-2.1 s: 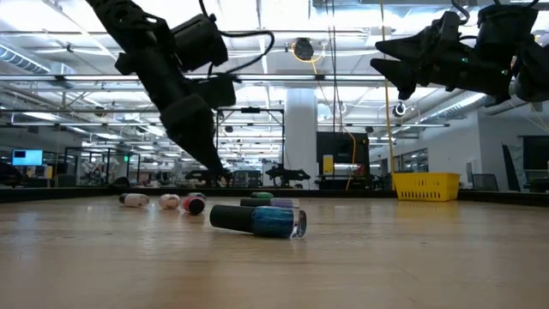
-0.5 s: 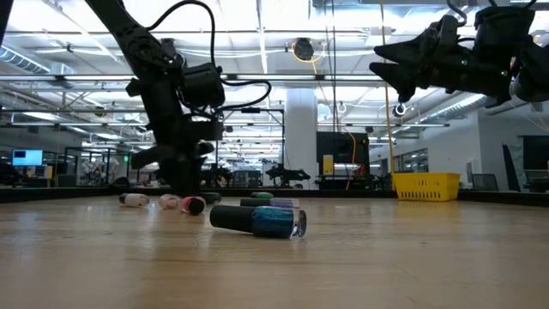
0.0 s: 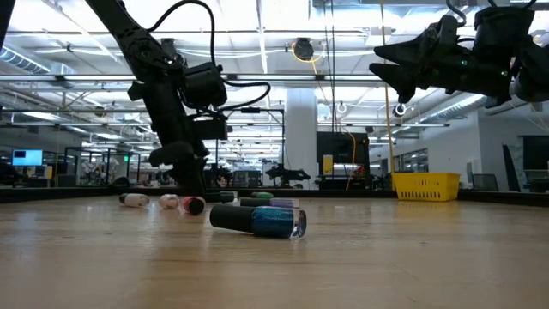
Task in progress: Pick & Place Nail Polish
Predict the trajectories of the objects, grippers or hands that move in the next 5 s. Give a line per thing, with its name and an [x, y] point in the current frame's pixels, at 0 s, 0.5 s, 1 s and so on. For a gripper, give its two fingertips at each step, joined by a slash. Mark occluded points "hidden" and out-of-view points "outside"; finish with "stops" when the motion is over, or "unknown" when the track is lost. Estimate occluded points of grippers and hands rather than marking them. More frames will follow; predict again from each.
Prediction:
dark green nail polish bottle: [220, 197] [232, 169] [274, 96] [277, 72] [273, 79] [269, 85] [273, 64] [277, 67] [280, 64] stops
robot's left gripper: [198, 204]/[197, 204] [216, 174]/[216, 173] [259, 100]/[259, 96] [260, 84]/[259, 80] [249, 103]/[249, 99] [247, 95]/[246, 90] [249, 72]/[248, 67] [253, 74]/[253, 70] [259, 77]/[259, 72] [261, 71]/[261, 65] [262, 72]/[261, 67]
robot's right gripper: [373, 51]/[368, 66] [371, 60]/[366, 73] [350, 76]/[343, 84] [311, 83]/[307, 84] [288, 68]/[281, 70] [291, 70]/[282, 73] [293, 63]/[283, 69] [293, 63]/[283, 68] [291, 57]/[282, 62] [293, 68]/[284, 72] [292, 66]/[285, 69]

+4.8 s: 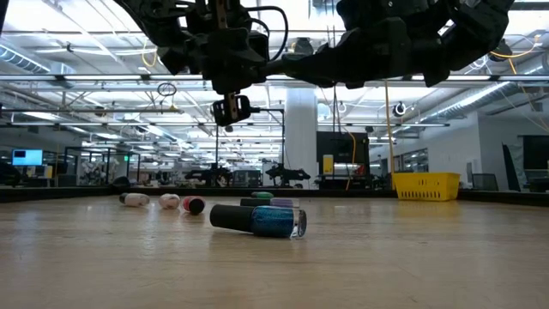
dark green nail polish bottle: [283, 65] [283, 65] [287, 70] [311, 73] [354, 42] [361, 44] [373, 126] [405, 146] hidden hidden hidden
robot's left gripper: [262, 72]/[261, 67] [262, 72]/[261, 67] [272, 87]/[269, 71] [261, 115]/[262, 109] [246, 104]/[254, 109] [245, 107]/[254, 111] [244, 108]/[255, 110] [240, 114]/[250, 116] [240, 114]/[250, 116] [240, 114]/[250, 116] [255, 150]/[256, 159]
robot's right gripper: [292, 66]/[284, 70] [290, 65]/[285, 67] [292, 67]/[289, 68] [310, 81]/[308, 85] [364, 36]/[360, 43] [374, 30]/[370, 38] [370, 142]/[373, 143] [415, 141]/[419, 140] [434, 152]/[438, 151] [421, 152]/[437, 148] [392, 138]/[404, 142]

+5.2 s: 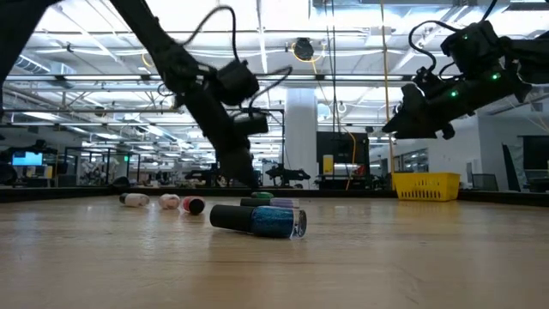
bright green nail polish bottle: [262, 197] [276, 197] [278, 197] [280, 197] [280, 197] [280, 197] [280, 197] [280, 197] [274, 197] [266, 197] [268, 197]
robot's left gripper: [257, 180]/[259, 188] [260, 190]/[262, 200] [285, 173]/[291, 180] [273, 182]/[277, 188] [271, 182]/[274, 188] [272, 183]/[281, 182] [288, 108]/[292, 104] [242, 56]/[245, 51] [238, 63]/[241, 59] [237, 68]/[240, 63] [236, 74]/[238, 70]
robot's right gripper: [385, 131]/[395, 137] [384, 131]/[394, 137] [384, 131]/[394, 136] [384, 130]/[393, 136] [379, 124]/[386, 133] [378, 122]/[386, 131] [348, 123]/[354, 134] [283, 168]/[294, 173] [263, 192]/[275, 195] [273, 200]/[281, 198] [270, 194]/[273, 188]

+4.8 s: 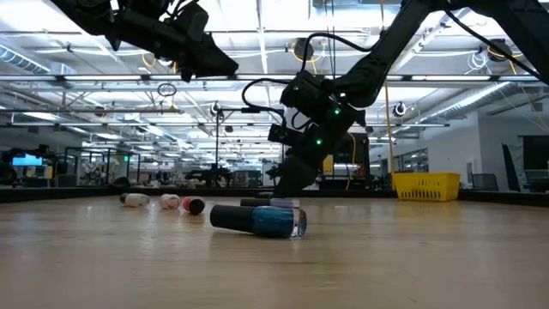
bright green nail polish bottle: [269, 197] [267, 197] [266, 197] [266, 197] [266, 197] [266, 197] [266, 197] [267, 197] [270, 197] [272, 197] [288, 140]
robot's left gripper: [236, 72]/[239, 68] [236, 74]/[238, 69] [236, 73]/[238, 69] [238, 88]/[242, 83] [258, 156]/[264, 153] [254, 186]/[261, 185] [255, 195]/[263, 194] [256, 193]/[262, 193] [271, 200]/[276, 201] [267, 201]/[269, 201] [282, 129]/[283, 128]
robot's right gripper: [274, 200]/[277, 195] [268, 191]/[268, 183] [267, 188]/[266, 180] [276, 198]/[274, 192] [288, 115]/[287, 116] [308, 61]/[308, 64] [315, 71]/[316, 72] [313, 66]/[314, 68] [313, 65]/[314, 67] [315, 70]/[316, 72] [336, 104]/[337, 105]

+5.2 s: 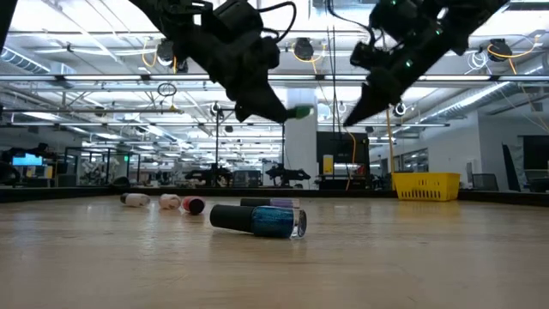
bright green nail polish bottle: [296, 112] [287, 97] [294, 84] [295, 85] [298, 91] [301, 91] [303, 89] [304, 91] [306, 94] [327, 90] [352, 84]
robot's left gripper: [285, 116]/[285, 114] [272, 101]/[272, 96] [280, 87]/[280, 82] [277, 89]/[277, 84] [282, 96]/[282, 91] [285, 94]/[285, 89] [286, 93]/[286, 88] [289, 99]/[288, 79] [279, 101]/[280, 83] [263, 64]/[264, 52] [258, 55]/[258, 45]
robot's right gripper: [346, 124]/[347, 124] [353, 133]/[347, 135] [329, 91]/[321, 91] [305, 88]/[298, 84] [304, 87]/[299, 84] [304, 92]/[300, 89] [304, 92]/[301, 90] [304, 93]/[302, 92] [309, 96]/[307, 96] [342, 84]/[341, 87] [379, 93]/[379, 96]

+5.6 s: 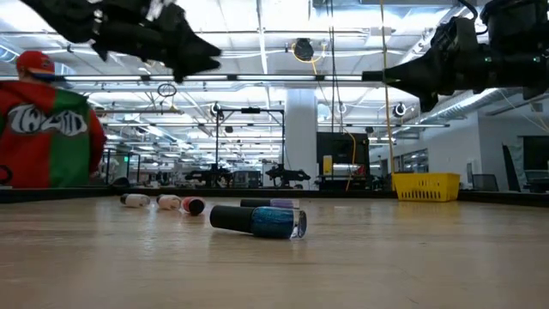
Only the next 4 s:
bright green nail polish bottle: [383, 76] [408, 39] [424, 15] hidden hidden [379, 94] [402, 117] [427, 148] hidden
robot's left gripper: [222, 63]/[222, 52] [187, 49]/[188, 38] stops
robot's right gripper: [386, 73]/[385, 78] [442, 8]/[432, 16] [443, 6]/[433, 13] outside [394, 59]/[389, 59] [379, 96]/[381, 94] [403, 119]/[407, 119] [432, 146]/[437, 146] [434, 159]/[440, 159]

